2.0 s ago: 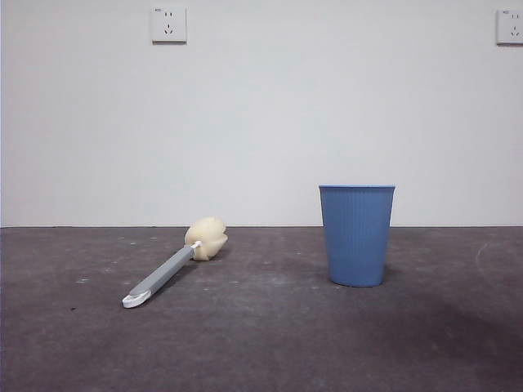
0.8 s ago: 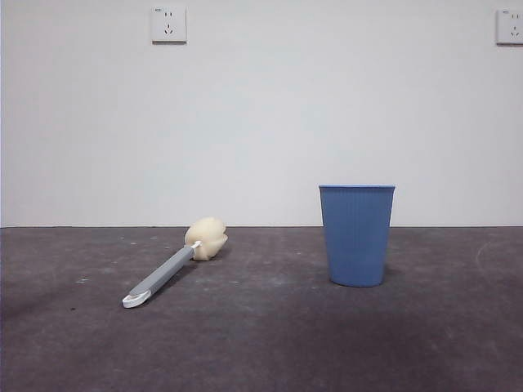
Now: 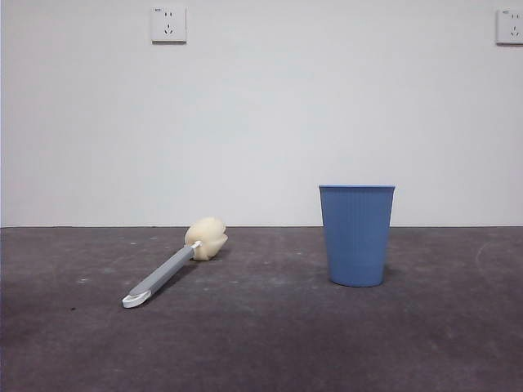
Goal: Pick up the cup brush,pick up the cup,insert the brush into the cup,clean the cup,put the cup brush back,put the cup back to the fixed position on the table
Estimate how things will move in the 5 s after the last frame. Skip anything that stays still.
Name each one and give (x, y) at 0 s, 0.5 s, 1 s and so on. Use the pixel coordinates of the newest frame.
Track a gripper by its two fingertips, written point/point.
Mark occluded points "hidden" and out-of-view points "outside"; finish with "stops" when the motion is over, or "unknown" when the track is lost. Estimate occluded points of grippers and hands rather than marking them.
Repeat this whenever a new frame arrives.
sponge cup brush with grey handle: (177, 261) (177, 261) (177, 261) (177, 261) (177, 261) (177, 261) (177, 260) (173, 246) (120, 116) (72, 68) (65, 73)
left gripper: outside outside outside (26, 111)/(87, 60) (120, 198)/(191, 189) (138, 267)/(207, 270) (133, 279)/(198, 285) (133, 261)/(150, 266) (69, 126)/(82, 131) (0, 73)/(2, 76) outside
right gripper: outside outside outside outside outside outside outside outside outside (348, 170)/(428, 196) (314, 231)/(387, 243)

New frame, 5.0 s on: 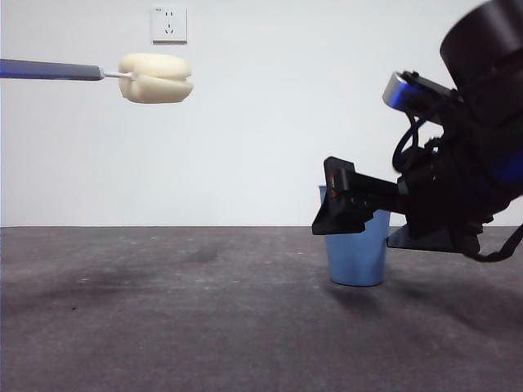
sponge cup brush with grey handle: (65, 73) (65, 73) (66, 75) (92, 121) (144, 151) (201, 183) (200, 214) (160, 199) (231, 208) (159, 195) (127, 135)
blue ribbed plastic cup: (356, 234) (356, 234) (361, 228) (378, 185) (417, 195) (413, 200) (368, 229) (384, 223) (365, 217) (392, 207) (416, 96)
left gripper: outside outside outside (0, 121)/(0, 126) (36, 147)/(34, 152) (92, 184)/(89, 190) (107, 211)/(103, 218) (61, 192)/(57, 197) (150, 207)/(146, 213) (63, 189)/(59, 195) (67, 139)/(73, 144)
right gripper: (314, 230)/(387, 243) (320, 251)/(387, 261) (328, 241)/(382, 247) (359, 216)/(411, 198) (429, 238)/(440, 191) (439, 252)/(421, 187) (407, 281)/(379, 207) (414, 273)/(392, 204) (398, 267)/(376, 198) (416, 256)/(402, 191) (406, 140)/(452, 100)

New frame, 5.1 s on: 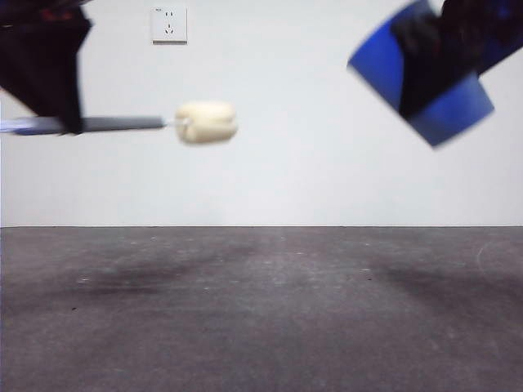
sponge cup brush with grey handle: (121, 123) (174, 188) (201, 248) (197, 251) (194, 260) stops
blue ribbed plastic cup: (421, 73) (413, 11) (412, 9) (405, 14) (391, 42) (355, 146) (358, 221) (357, 232) stops
left gripper: (68, 129)/(76, 134) (138, 200)/(157, 205) (168, 267)/(188, 273) (166, 263)/(193, 266) (149, 218)/(191, 214) (94, 43)/(134, 30) outside outside outside outside outside
right gripper: (404, 116)/(462, 82) (371, 11)/(445, 20) (369, 10)/(443, 19) (363, 15)/(438, 25) (353, 49)/(425, 57) (324, 165)/(384, 169) (328, 236)/(383, 239) (326, 246)/(380, 246) (344, 247)/(413, 251) (416, 98)/(487, 159) (496, 77)/(521, 143)

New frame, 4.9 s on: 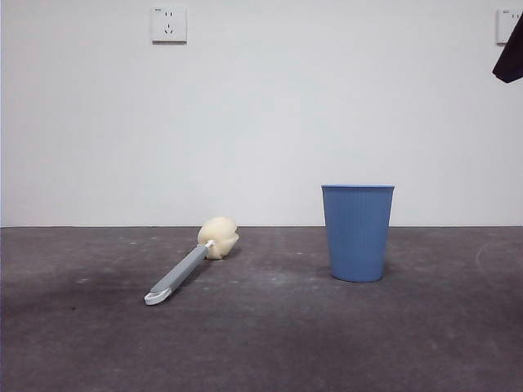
right gripper: (496, 77)/(521, 143) (496, 77)/(521, 143) (496, 77)/(521, 143) (496, 77)/(521, 143) (496, 77)/(521, 143) (496, 77)/(521, 143) (496, 78)/(521, 144) (504, 23)/(521, 91) outside outside outside

